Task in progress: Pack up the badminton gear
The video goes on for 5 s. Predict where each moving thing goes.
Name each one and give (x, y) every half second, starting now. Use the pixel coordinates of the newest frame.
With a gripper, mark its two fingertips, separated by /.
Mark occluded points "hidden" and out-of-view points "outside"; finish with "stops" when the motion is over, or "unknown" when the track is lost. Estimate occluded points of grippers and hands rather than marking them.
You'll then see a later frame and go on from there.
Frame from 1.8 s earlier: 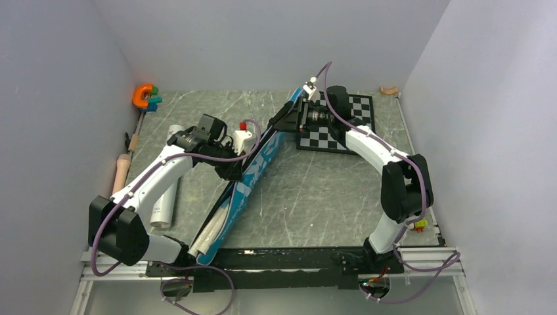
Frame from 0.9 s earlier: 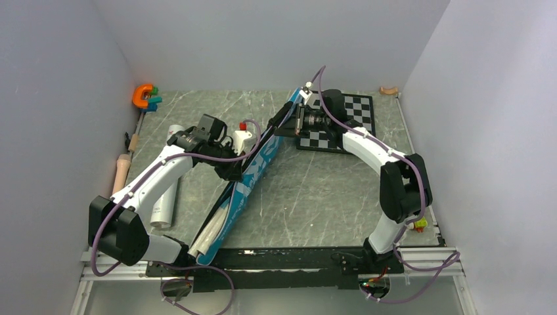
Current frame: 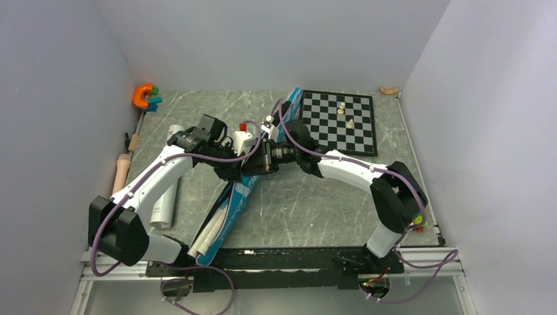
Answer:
blue racket bag: (252, 167) (249, 157) (246, 150) (243, 146) (242, 147) (239, 151) (245, 157) (246, 157) stops
robot's left gripper: (241, 180)/(241, 180) (238, 166)/(238, 166) (241, 150)/(241, 150) (240, 150)/(240, 150) (240, 152)/(240, 152) (232, 145)/(241, 149) (218, 132)/(226, 150) (208, 129)/(217, 154) (217, 145)/(218, 172) (230, 149)/(224, 172) (231, 158)/(230, 160)
robot's right gripper: (243, 174)/(244, 174) (251, 164)/(260, 162) (230, 179)/(253, 169) (218, 168)/(243, 159) (230, 169)/(239, 166) (251, 175)/(251, 175) (269, 181)/(269, 180) (276, 182)/(276, 182) (276, 182)/(276, 182) (275, 183)/(275, 183) (276, 187)/(276, 187)

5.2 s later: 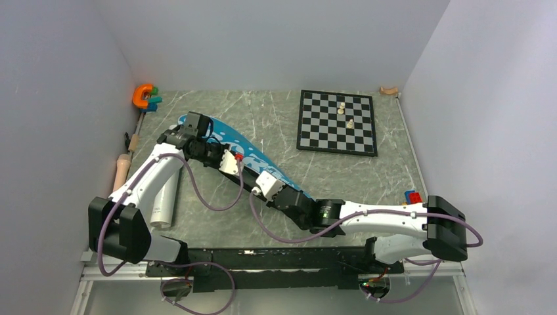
robot's right gripper: (277, 187)/(277, 187) (277, 188)/(277, 188) (274, 183)/(288, 171) (266, 170)/(278, 165) (259, 177)/(268, 176) (257, 166)/(266, 168) (259, 159)/(268, 161) (259, 155)/(267, 157) (263, 155)/(263, 155) (278, 154)/(278, 154) (303, 157)/(303, 157)

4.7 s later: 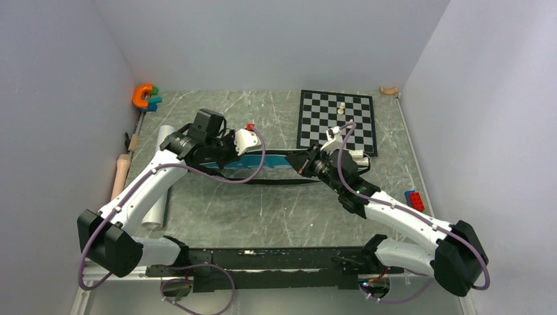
robot's left gripper: (240, 158)/(240, 158) (240, 159)/(240, 159) (238, 160)/(238, 160) (239, 162)/(239, 162) (239, 159)/(239, 160) (235, 154)/(235, 154) (231, 149)/(231, 149) (232, 149)/(232, 149) stops
robot's right gripper: (287, 156)/(287, 156) (300, 161)/(303, 161) (303, 150)/(319, 152) (316, 151)/(336, 152) (363, 158)/(363, 158) (372, 141)/(372, 141) (378, 141)/(378, 141) (364, 142)/(364, 142) (366, 140)/(366, 140) (362, 138)/(362, 138) (354, 148)/(354, 148)

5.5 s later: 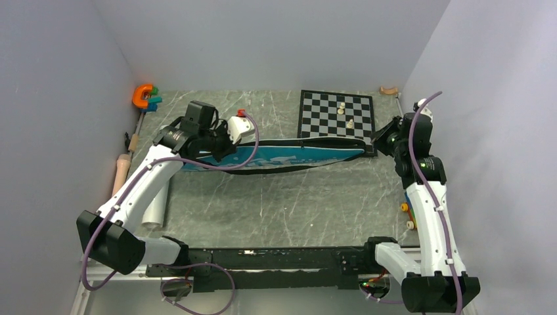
blue racket bag: (261, 155) (261, 155) (261, 156) (260, 158) (259, 158) (260, 158) (260, 159) (260, 158) (261, 160) (263, 166) (265, 173)
robot's left gripper: (237, 151)/(237, 151) (237, 151)/(237, 151) (238, 151)/(238, 151) (240, 153)/(240, 153) (240, 154)/(240, 154) (242, 155)/(242, 155) (242, 155)/(242, 155) (241, 155)/(241, 155) (242, 155)/(242, 155) (240, 155)/(240, 155) (245, 163)/(245, 163)
robot's right gripper: (373, 135)/(373, 135) (324, 137)/(333, 142) (301, 146)/(308, 152) (297, 145)/(302, 149) (301, 148)/(301, 148) (307, 148)/(307, 148) (329, 145)/(329, 145) (353, 144)/(353, 144) (368, 145)/(368, 145) (382, 136)/(390, 146) (309, 135)/(323, 136)

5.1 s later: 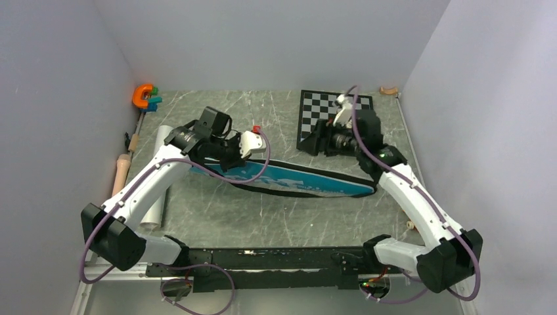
blue racket bag: (265, 174) (265, 184) (260, 193) stops
robot's left gripper: (246, 164)/(246, 165) (247, 174)/(247, 174) (244, 181)/(244, 181) (251, 168)/(252, 176) (245, 142)/(252, 166) (222, 136)/(236, 155) (199, 140)/(219, 151) (176, 141)/(199, 147) (179, 155)/(201, 158) stops
robot's right gripper: (299, 145)/(314, 144) (272, 177)/(287, 166) (266, 187)/(272, 182) (271, 179)/(273, 178) (284, 185)/(292, 181) (285, 167)/(307, 161) (319, 148)/(343, 153) (344, 145)/(368, 152) (363, 159)/(386, 168) (365, 153)/(389, 162) (364, 152)/(387, 160)

